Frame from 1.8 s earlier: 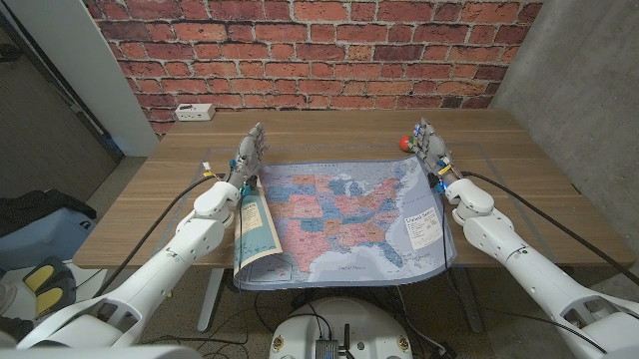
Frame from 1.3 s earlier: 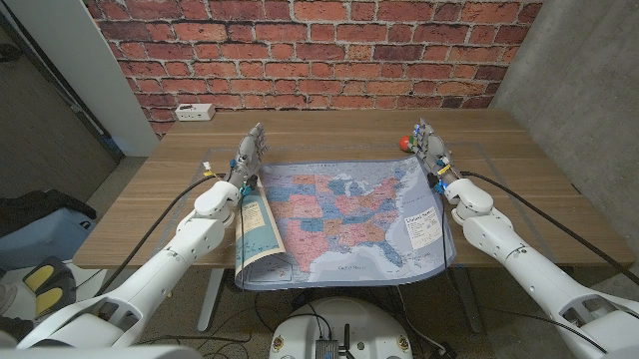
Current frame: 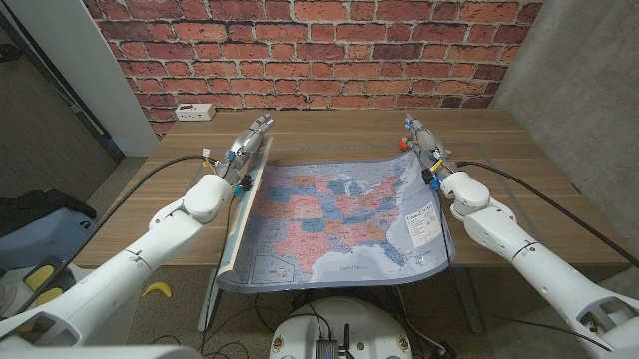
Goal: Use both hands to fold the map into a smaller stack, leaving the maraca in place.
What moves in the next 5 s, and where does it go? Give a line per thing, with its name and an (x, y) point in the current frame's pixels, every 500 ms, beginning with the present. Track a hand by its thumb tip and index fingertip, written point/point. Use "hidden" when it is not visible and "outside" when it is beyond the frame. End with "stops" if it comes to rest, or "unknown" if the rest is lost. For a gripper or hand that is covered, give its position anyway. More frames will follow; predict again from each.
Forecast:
double-sided US map: (333, 218) (329, 219) (325, 220) (322, 220) (320, 220) (319, 220) (318, 220) (307, 220) (302, 219) (300, 216) (299, 213)
left robot hand: (272, 121)/(269, 115) (274, 124)/(269, 114) (276, 128)/(270, 113) (278, 144)/(271, 126) (270, 165)/(268, 147) (258, 182)/(261, 161) (250, 197)/(252, 171) (246, 206)/(240, 176) (253, 207)/(238, 180) (257, 204)/(240, 179) (259, 200)/(242, 177)
right robot hand: (403, 139)/(408, 116) (399, 136)/(401, 113) (394, 133)/(394, 110) (390, 133)/(388, 110) (386, 133)/(382, 110) (384, 132)/(378, 112) (384, 130)/(378, 117) (386, 130)/(380, 122) (393, 137)/(395, 133) (400, 144)/(407, 142) (404, 148)/(414, 146)

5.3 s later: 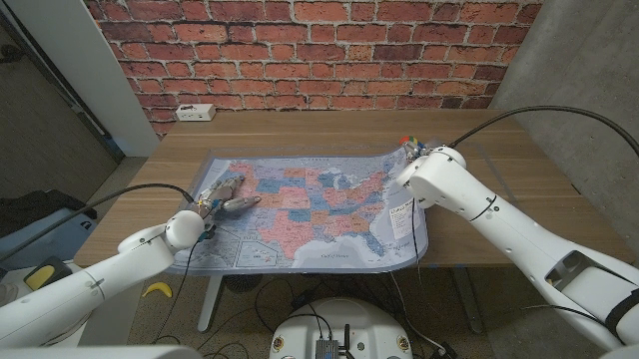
double-sided US map: (301, 211) (300, 211) (301, 210) (311, 208) (328, 201) (337, 199) (340, 202) (334, 199) (328, 197) stops
left robot hand: (261, 198)/(244, 177) (261, 198)/(244, 177) (262, 198)/(245, 177) (265, 201)/(249, 178) (271, 204)/(256, 179) (281, 204)/(268, 179) (294, 203)/(283, 177) stops
right robot hand: (404, 151)/(415, 148) (402, 158)/(414, 153) (403, 164)/(412, 159) (408, 160)/(415, 155) (418, 152)/(422, 145) (417, 144)/(420, 136) (407, 138)/(411, 129) (379, 131)/(385, 119) (372, 113)/(380, 105) (375, 117)/(381, 114) (368, 127)/(371, 129)

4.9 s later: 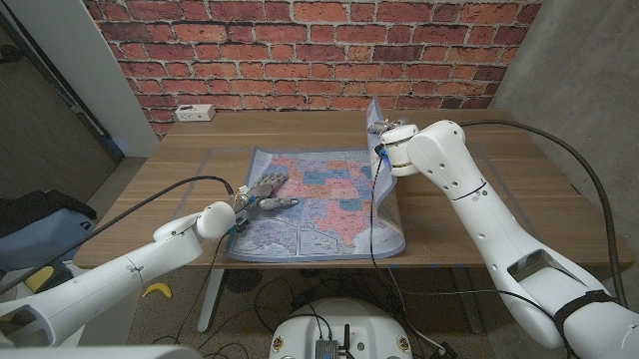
double-sided US map: (327, 197) (322, 197) (317, 197) (310, 198) (304, 200) (301, 201) (300, 202) (296, 206) (294, 209) (292, 211) (288, 213)
left robot hand: (298, 201)/(288, 176) (298, 201)/(288, 176) (298, 202)/(288, 176) (297, 203)/(288, 177) (296, 205)/(287, 179) (296, 206)/(286, 180) (295, 206)/(286, 181) (295, 207)/(285, 181) (287, 209)/(277, 184) (280, 210)/(270, 184) (277, 203)/(268, 177)
right robot hand: (370, 127)/(373, 128) (360, 129)/(362, 135) (350, 131)/(351, 140) (340, 132)/(340, 143) (333, 133)/(330, 146) (328, 137)/(325, 149) (327, 139)/(322, 151) (329, 133)/(317, 152) (325, 134)/(314, 154) (319, 142)/(312, 157) (312, 151)/(311, 163)

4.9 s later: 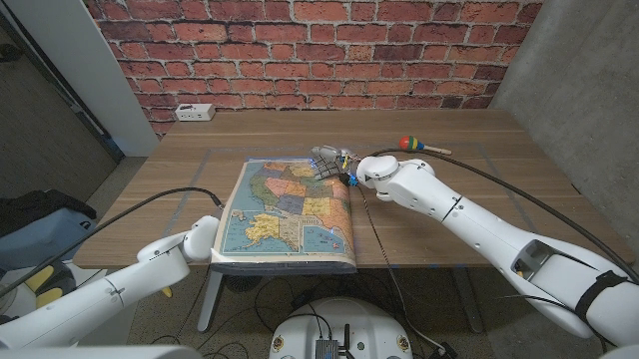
double-sided US map: (290, 213) (283, 211) (276, 206) (274, 204) (280, 206) (287, 206) (290, 207) (290, 207) (296, 208) (301, 209) (302, 208)
left robot hand: (279, 206)/(269, 181) (272, 189)/(264, 164) (255, 171)/(252, 148) (243, 160)/(243, 138) (238, 157)/(242, 135) (238, 153)/(244, 128) (234, 129)/(237, 114) (231, 125)/(233, 111) (243, 129)/(241, 113) (266, 149)/(263, 138) (284, 185)/(275, 166)
right robot hand: (313, 150)/(310, 163) (308, 155)/(311, 166) (307, 163)/(312, 171) (305, 170)/(310, 177) (306, 177)/(309, 179) (311, 176)/(312, 180) (309, 180)/(313, 185) (313, 181)/(316, 190) (320, 182)/(323, 191) (324, 182)/(329, 190) (324, 179)/(330, 187)

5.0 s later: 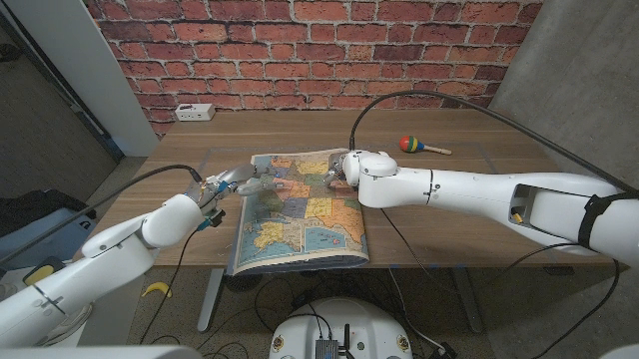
left robot hand: (284, 185)/(275, 166) (287, 199)/(280, 174) (293, 205)/(287, 181) (297, 210)/(292, 188) (299, 212)/(295, 190) (300, 212)/(297, 190) (301, 210)/(298, 188) (302, 208)/(299, 186) stops
right robot hand: (324, 179)/(330, 187) (324, 179)/(330, 187) (324, 179)/(330, 187) (323, 177)/(330, 174) (321, 169)/(331, 157) (325, 167)/(341, 152) (330, 176)/(350, 161) (332, 182)/(353, 166) (331, 176)/(351, 160) (330, 171)/(349, 156) (333, 183)/(351, 167)

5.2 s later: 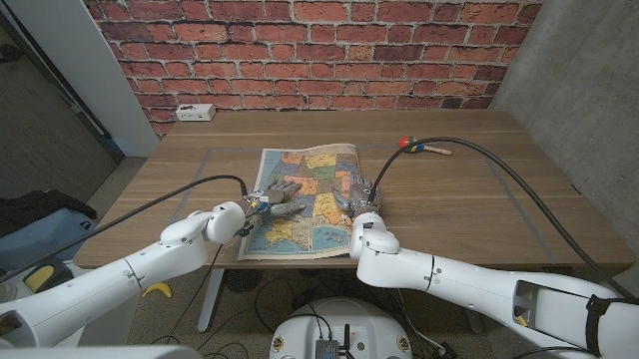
right robot hand: (334, 190)/(352, 175) (334, 196)/(351, 180) (334, 198)/(352, 180) (335, 195)/(352, 174) (332, 177)/(347, 155) (338, 178)/(351, 160) (342, 190)/(354, 174) (346, 207)/(357, 191) (346, 219)/(357, 201) stops

